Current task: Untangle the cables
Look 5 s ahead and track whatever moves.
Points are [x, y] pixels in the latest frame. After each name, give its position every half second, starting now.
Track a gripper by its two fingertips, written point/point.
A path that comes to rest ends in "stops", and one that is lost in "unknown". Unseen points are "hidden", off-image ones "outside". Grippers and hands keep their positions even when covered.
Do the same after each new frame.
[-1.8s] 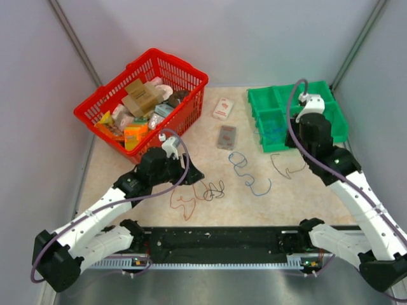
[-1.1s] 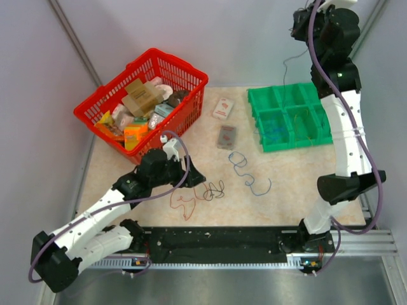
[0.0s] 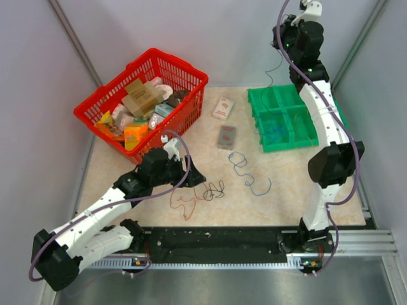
dark brown cable: [272, 73] [278, 56] [267, 71] [265, 87] [264, 100] stops
blue cable: [247, 173] [247, 173] [247, 173] [247, 173] [247, 173] [247, 173] [247, 173] [248, 173] [244, 155] [263, 135] [272, 129]
robot's right gripper: [275, 28]/[275, 28] [284, 5]/[284, 5] [271, 35]/[271, 35] [270, 69]/[270, 69] [263, 98]/[264, 98] [255, 102]/[276, 101] [245, 183]/[260, 180] [243, 174]/[247, 173] [248, 156]/[248, 156] [270, 112]/[270, 112] [276, 123]/[276, 123]

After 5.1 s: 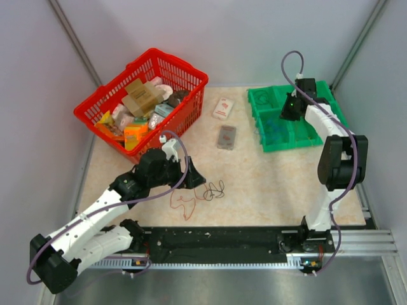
black cable: [214, 191] [214, 191] [214, 191] [215, 191] [221, 185] [234, 160] [259, 111] [266, 94] hidden hidden [263, 101]
robot's left gripper: [190, 179]/[205, 180] [189, 179]/[204, 179] [181, 187]/[198, 185] [179, 197]/[194, 194] [180, 201]/[190, 198] [182, 199]/[191, 197] [186, 193]/[193, 193] [183, 190]/[194, 190] [176, 182]/[191, 181] [160, 177]/[175, 173] [153, 178]/[167, 173]
robot's right gripper: [280, 118]/[280, 118] [273, 114]/[275, 114] [240, 140]/[256, 137] [212, 194]/[226, 185] [221, 182]/[222, 182] [248, 147]/[249, 147] [293, 90]/[293, 90] [277, 78]/[277, 78] [267, 86]/[280, 86] [199, 172]/[212, 163] [187, 183]/[196, 171]

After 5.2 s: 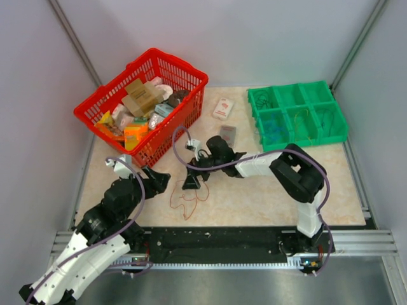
orange cable: [189, 198] [187, 204] [186, 206] [185, 207] [184, 210] [198, 197] [212, 169] [221, 168] [230, 168] [227, 176] [223, 180]
robot's left gripper: [154, 179]/[169, 175] [155, 180]/[170, 175] [155, 180]/[169, 175] [155, 181]/[170, 176] [155, 181]/[169, 176] [154, 182]/[168, 176] [155, 183]/[169, 178] [158, 184]/[173, 179] [161, 183]/[176, 179] stops
robot's right gripper: [182, 188]/[188, 177] [178, 204]/[188, 190] [180, 209]/[190, 195] [178, 210]/[188, 197] [178, 212]/[187, 199] [199, 196]/[199, 196] [215, 159]/[215, 159] [235, 124]/[235, 124] [239, 143]/[239, 143] [225, 169]/[226, 169] [218, 174]/[226, 171]

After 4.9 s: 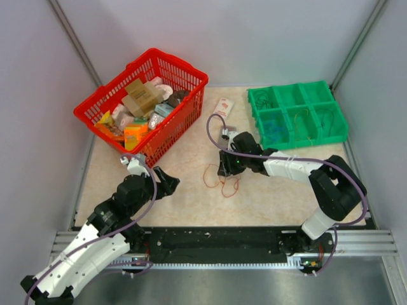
orange cable: [222, 180] [226, 180] [226, 178] [226, 175] [235, 151] [264, 103] [284, 81] hidden [290, 97] stops
robot's left gripper: [163, 184]/[178, 180] [164, 185]/[179, 180] [164, 185]/[179, 180] [164, 185]/[178, 181] [166, 185]/[181, 181] [168, 185]/[184, 182] [172, 183]/[188, 182] [172, 182]/[188, 180] [174, 182]/[189, 180] [176, 177]/[190, 178] [167, 142]/[181, 151]
robot's right gripper: [218, 173]/[225, 171] [218, 185]/[229, 177] [224, 176]/[238, 170] [229, 170]/[233, 168] [239, 146]/[239, 146] [287, 70]/[288, 70] [295, 78]/[296, 78] [287, 94]/[291, 93] [285, 82]/[297, 83] [265, 137]/[279, 136] [281, 130]/[299, 127]

